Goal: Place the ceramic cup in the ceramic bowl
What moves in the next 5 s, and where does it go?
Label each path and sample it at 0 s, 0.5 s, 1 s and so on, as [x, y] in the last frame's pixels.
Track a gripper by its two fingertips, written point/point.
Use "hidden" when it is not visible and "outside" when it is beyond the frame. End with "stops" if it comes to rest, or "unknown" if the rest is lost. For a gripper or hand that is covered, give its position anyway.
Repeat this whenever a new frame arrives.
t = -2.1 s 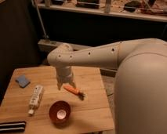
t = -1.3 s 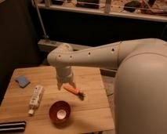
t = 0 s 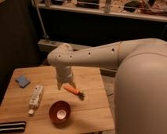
robot's right gripper: [59, 89]/[75, 87] [59, 89]/[75, 87] [59, 89]/[75, 87] [56, 84]/[72, 81] [52, 77]/[67, 73] [54, 73]/[68, 69] [55, 73]/[68, 68] [55, 74]/[68, 70] [55, 75]/[68, 70] [55, 75]/[67, 71] [56, 76]/[68, 72]

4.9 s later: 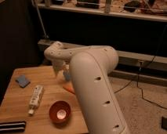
blue-grey ceramic cup: [68, 75] [68, 75] [68, 75] [68, 75] [68, 75] [68, 75] [67, 72] [64, 71] [64, 82] [64, 90] [64, 94]
robot's right gripper: [55, 76]/[68, 72] [56, 76]/[68, 72] [56, 77]/[68, 73] [57, 77]/[68, 73] [56, 78]/[68, 74] [59, 79]/[66, 76] [61, 72]/[61, 71] [61, 76]/[62, 76] [57, 90]/[58, 89] [59, 94]/[60, 93] [58, 98]/[59, 97]

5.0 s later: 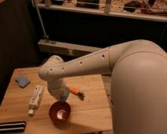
blue-grey ceramic cup: [64, 94] [62, 94] [61, 98] [61, 103] [60, 107] [60, 107] [61, 107] [61, 108] [60, 110] [59, 109] [58, 108]
dark red ceramic bowl: [60, 112] [60, 112] [60, 112] [60, 112] [60, 112] [60, 112] [60, 112] [59, 111] [58, 110] [59, 109] [59, 108]
robot's right gripper: [58, 98]/[59, 97] [55, 98]/[56, 98] [55, 102]/[56, 101] [54, 108]/[55, 107] [53, 112]/[54, 111] [55, 112]/[57, 110] [50, 117]/[61, 107] [48, 117]/[64, 103] [48, 115]/[64, 102] [48, 110]/[64, 98] [49, 106]/[66, 95]

